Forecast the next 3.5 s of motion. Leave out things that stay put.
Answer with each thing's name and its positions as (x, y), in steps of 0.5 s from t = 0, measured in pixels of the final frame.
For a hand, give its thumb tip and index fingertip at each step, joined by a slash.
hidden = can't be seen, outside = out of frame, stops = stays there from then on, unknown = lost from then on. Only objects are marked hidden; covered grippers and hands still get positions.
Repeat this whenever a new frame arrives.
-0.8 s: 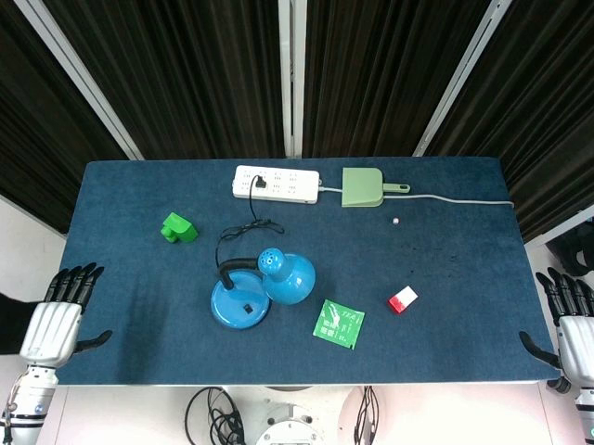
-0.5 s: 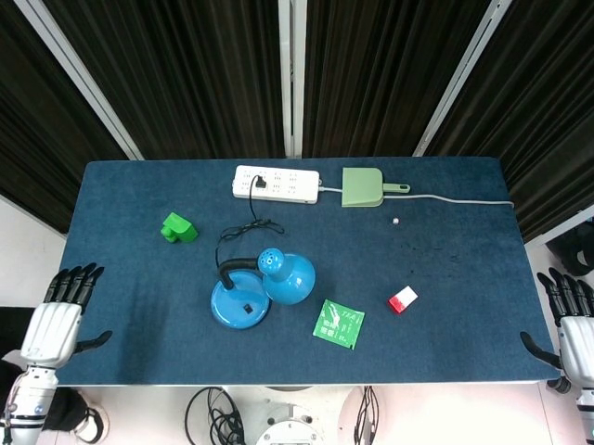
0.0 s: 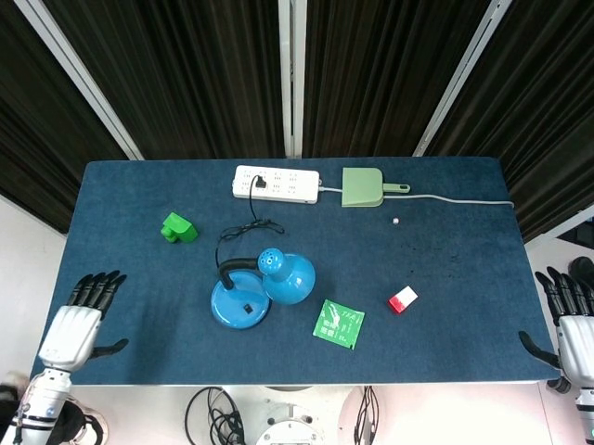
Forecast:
left robot hand: (127, 341)/(125, 276) (179, 344)/(193, 302) (211, 342)/(230, 303) (224, 342)/(250, 309) (225, 345)/(249, 310) (223, 343)/(245, 308) (173, 331)/(186, 297) (120, 323)/(124, 288)

